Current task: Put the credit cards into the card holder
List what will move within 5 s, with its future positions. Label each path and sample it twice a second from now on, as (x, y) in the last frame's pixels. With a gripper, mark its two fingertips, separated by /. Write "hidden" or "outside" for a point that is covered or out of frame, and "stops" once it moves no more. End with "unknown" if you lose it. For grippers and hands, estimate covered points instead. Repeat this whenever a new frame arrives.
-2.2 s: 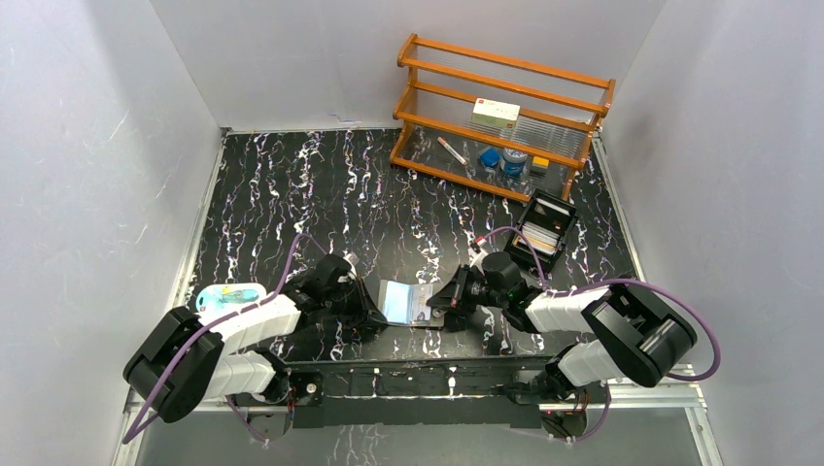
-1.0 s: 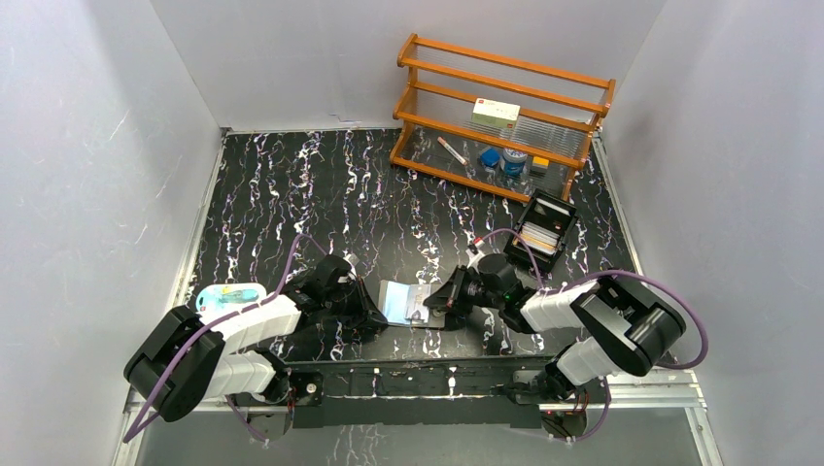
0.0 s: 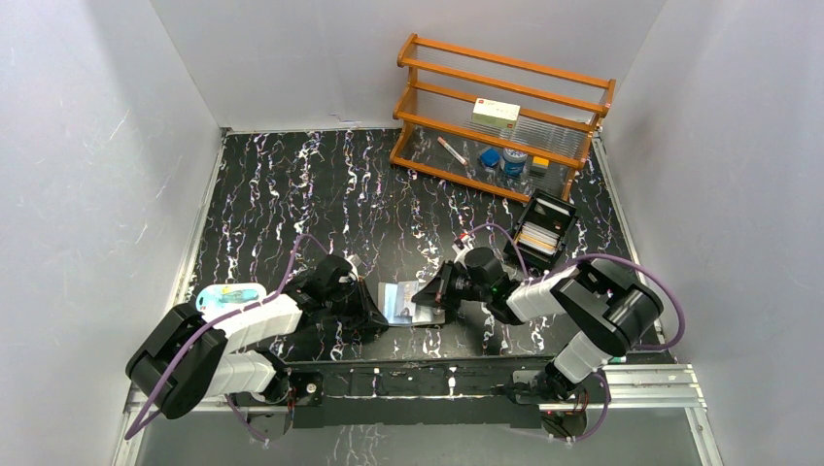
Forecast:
robot's left gripper: (385, 323)/(387, 322) (385, 325)/(387, 324) (384, 326)/(389, 324) (385, 314)/(396, 310) (391, 309)/(396, 307) (395, 308)/(396, 307) (395, 308)/(396, 308) (394, 310)/(396, 310) (391, 317)/(392, 317) (388, 317)/(396, 314) (393, 312)/(399, 310)

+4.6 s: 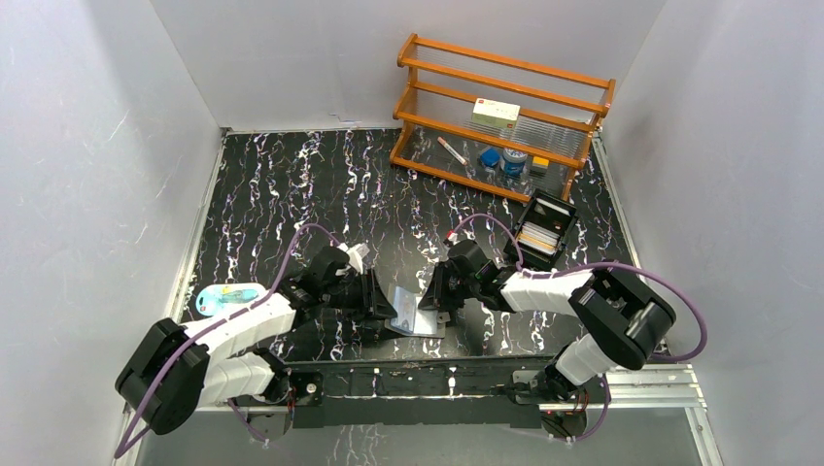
robot's left gripper: (388, 316)/(396, 314) (394, 311)/(399, 309) (397, 304)/(403, 303) (395, 308)/(404, 305) (395, 306)/(408, 303) (395, 301)/(410, 297) (393, 300)/(414, 299) (394, 308)/(405, 307) (389, 312)/(394, 312) (380, 309)/(399, 306) (382, 308)/(400, 304)
robot's right gripper: (420, 305)/(422, 305) (418, 304)/(420, 304) (417, 304)/(418, 304) (417, 304)/(418, 304) (417, 304)/(418, 304) (418, 306)/(419, 306) (415, 305)/(417, 306) (414, 307)/(415, 307) (404, 299)/(409, 300) stops

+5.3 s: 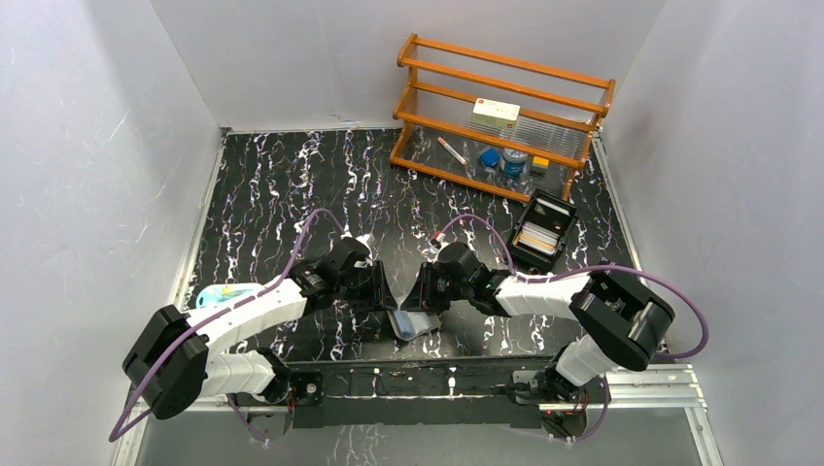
robot's left gripper: (386, 307)/(396, 305) (390, 306)/(392, 306) (392, 301)/(394, 301) (393, 299)/(396, 298) (399, 311)/(401, 310) (400, 310)/(402, 310) (406, 311)/(408, 310) stops
robot's right gripper: (402, 306)/(406, 307) (407, 309)/(412, 310) (400, 301)/(407, 301) (441, 259)/(454, 259) (480, 226)/(493, 223) (528, 221)/(542, 214) (542, 215)/(555, 206) (546, 212)/(558, 201) (550, 214)/(561, 203) (552, 215)/(560, 207) (543, 208)/(558, 203)

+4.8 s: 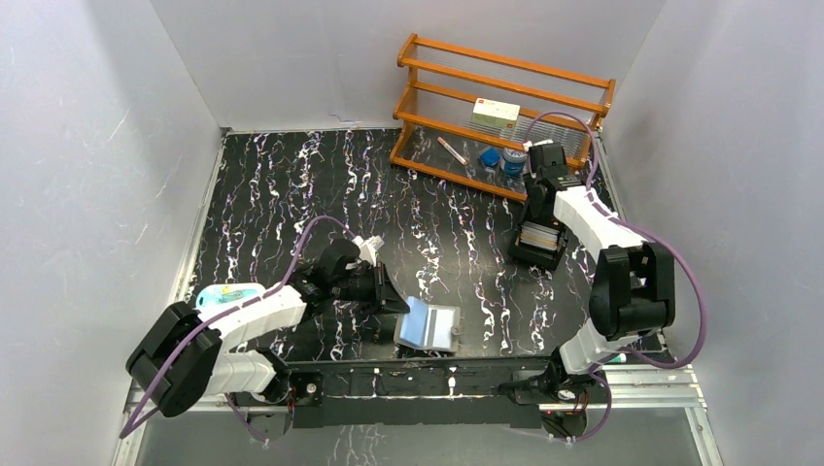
black box of cards: (542, 230) (540, 232) (538, 234) (527, 240) (510, 251) (494, 262) (487, 268) stops
robot's left gripper: (408, 309)/(409, 309) (404, 308)/(406, 308) (402, 308)/(405, 307) (401, 307)/(404, 306) (406, 304)/(408, 303) (409, 300)/(411, 299) (412, 298)/(414, 297) (398, 294)/(412, 290) (405, 258)/(419, 256) (421, 286)/(428, 285) (405, 296)/(422, 293)
robot's right gripper: (545, 210)/(562, 206) (561, 227)/(578, 232) (561, 245)/(566, 247) (545, 259)/(546, 260) (513, 276)/(514, 277) (497, 273)/(508, 283) (490, 235)/(512, 228) (485, 253)/(503, 238) (460, 261)/(476, 254) (452, 286)/(452, 286) (445, 301)/(450, 302)

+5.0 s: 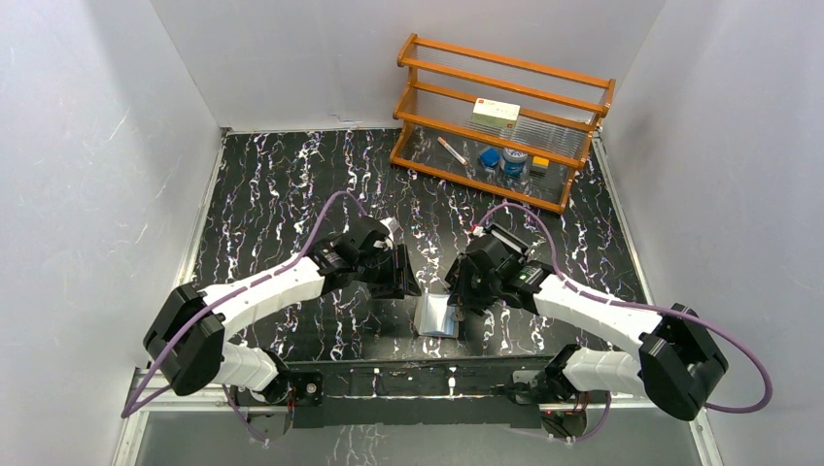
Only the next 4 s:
black box of cards: (487, 268) (487, 268) (487, 268) (487, 268) (487, 268) (487, 268) (486, 265) (482, 252) (485, 253)
robot's left gripper: (404, 295)/(420, 292) (407, 301)/(418, 299) (390, 314)/(392, 314) (382, 322)/(383, 321) (406, 268)/(418, 267) (441, 253)/(454, 260) (452, 256)/(457, 259) (458, 252)/(460, 253) (462, 256)/(464, 257)
robot's right gripper: (448, 302)/(450, 302) (445, 307)/(455, 310) (438, 308)/(450, 311) (432, 307)/(444, 309) (443, 258)/(469, 253) (494, 244)/(522, 233) (486, 252)/(510, 237) (488, 261)/(506, 240) (485, 265)/(499, 241)

